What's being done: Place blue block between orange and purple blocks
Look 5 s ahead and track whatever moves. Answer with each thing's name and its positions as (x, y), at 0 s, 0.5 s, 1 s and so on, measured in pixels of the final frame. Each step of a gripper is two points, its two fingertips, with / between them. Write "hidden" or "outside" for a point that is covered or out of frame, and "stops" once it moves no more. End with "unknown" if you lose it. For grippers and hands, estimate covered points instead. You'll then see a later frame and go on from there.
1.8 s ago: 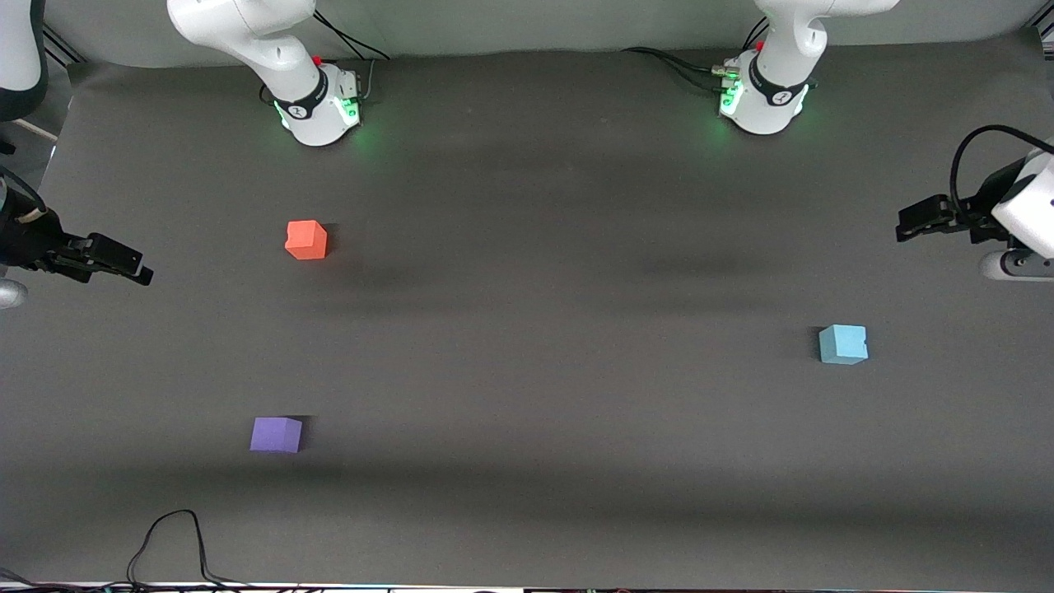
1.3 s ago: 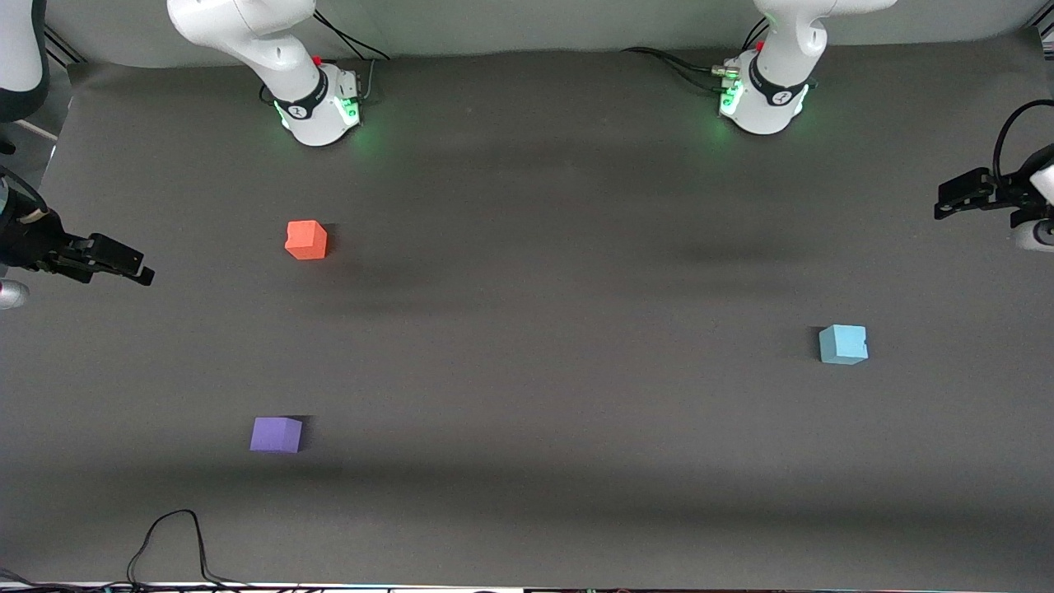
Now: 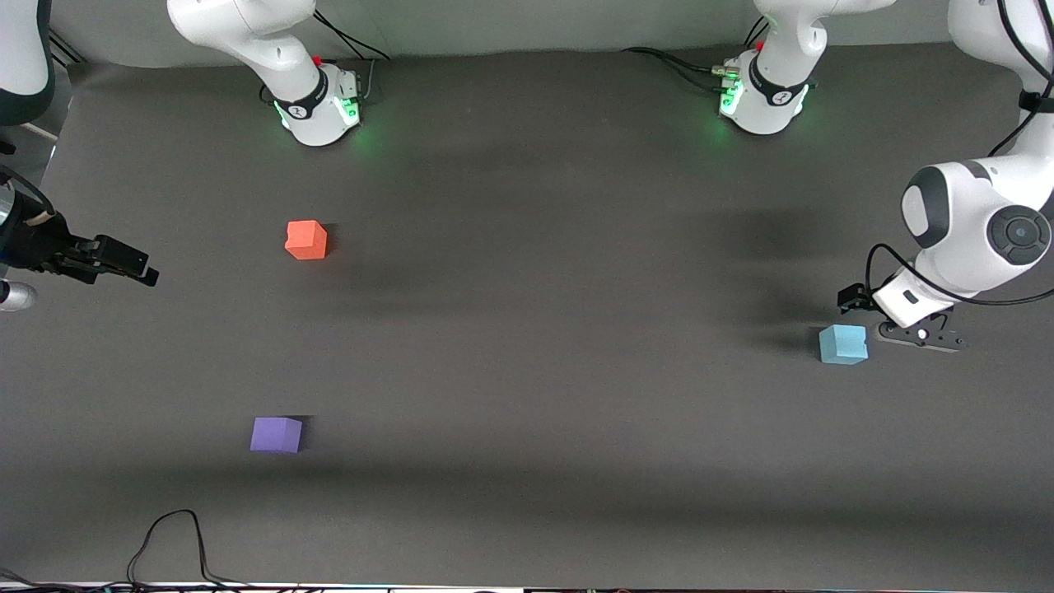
light blue block: (843, 344) (843, 344) (843, 344) (842, 340) (795, 329) (615, 307) (518, 301) (508, 299) stops
robot's left gripper: (846, 310)/(896, 318) (833, 329)/(881, 335) (824, 337)/(868, 342) (840, 346)/(867, 349) (791, 326)/(822, 326) (578, 302)/(607, 296) (498, 297)/(523, 292) (488, 298)/(522, 293) (504, 311)/(552, 301) (719, 310)/(777, 299) (859, 268)/(921, 265)
robot's right gripper: (99, 278)/(154, 280) (122, 279)/(176, 281) (119, 284)/(174, 286) (108, 286)/(165, 289) (89, 288)/(149, 291) (104, 286)/(165, 287) (103, 284)/(163, 285) (105, 282)/(164, 283) (147, 279)/(206, 276) (326, 291)/(381, 280) (448, 316)/(495, 304)

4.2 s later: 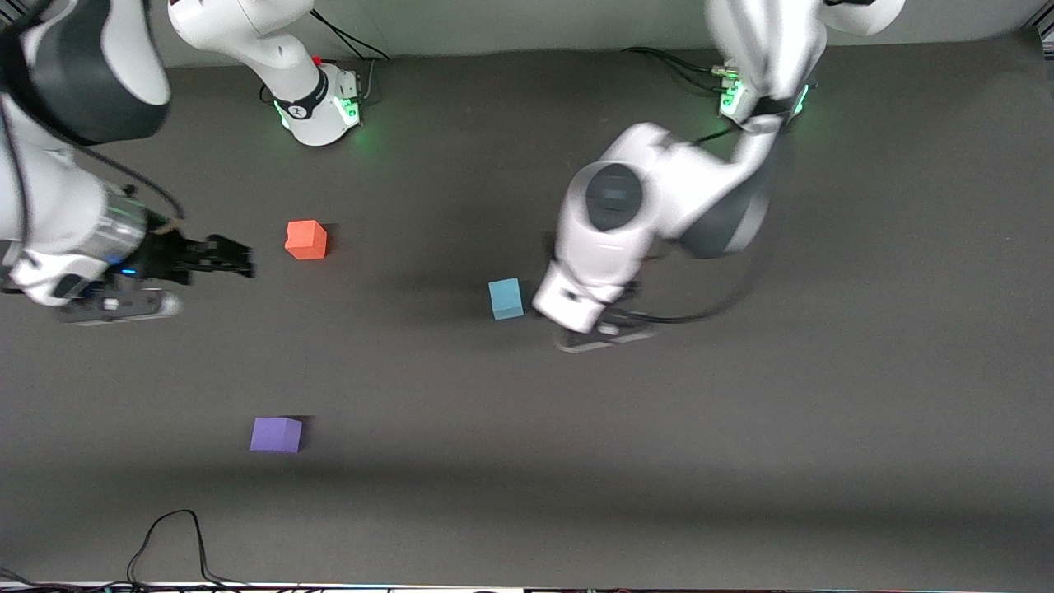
light blue block: (506, 298) (506, 298) (506, 298) (506, 298) (506, 298) (458, 313) (372, 327) (316, 332) (301, 335) stops
robot's left gripper: (549, 316)/(601, 305) (780, 295)/(841, 287) (881, 257)/(944, 254) (898, 239)/(967, 236) stops
robot's right gripper: (188, 279)/(246, 273) (390, 291)/(443, 278) (454, 325)/(499, 315) (477, 311)/(520, 304) (481, 304)/(520, 298) (464, 314)/(489, 312) (288, 333)/(316, 333) (281, 334)/(306, 333) (290, 340)/(313, 338) (282, 340)/(316, 337) (269, 346)/(310, 341)

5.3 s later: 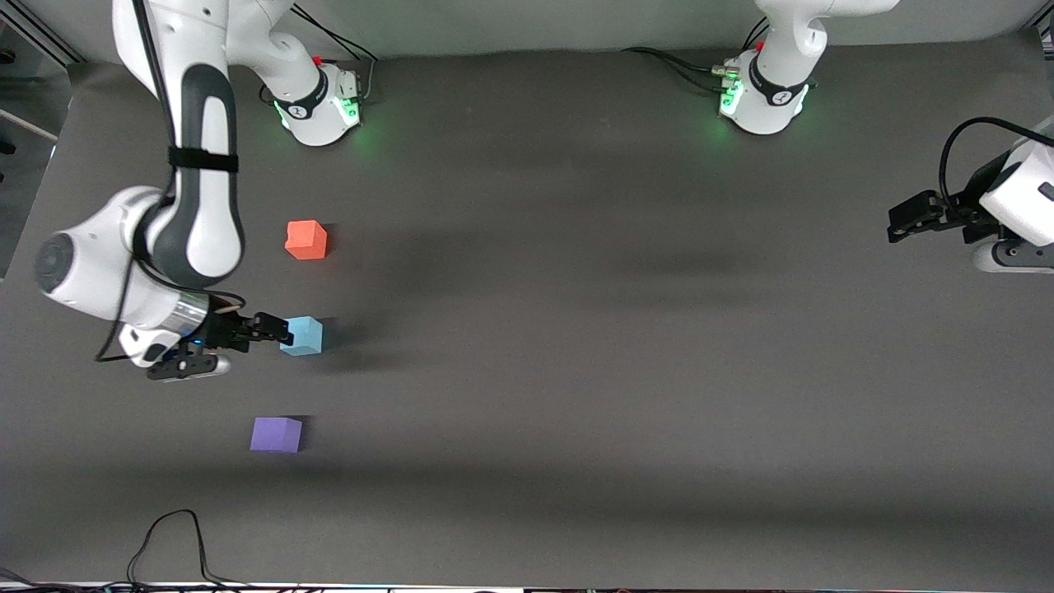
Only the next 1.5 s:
robot's right gripper: (249, 346)/(291, 340) (197, 326)/(245, 322) (124, 280)/(178, 272) (135, 268)/(191, 258)

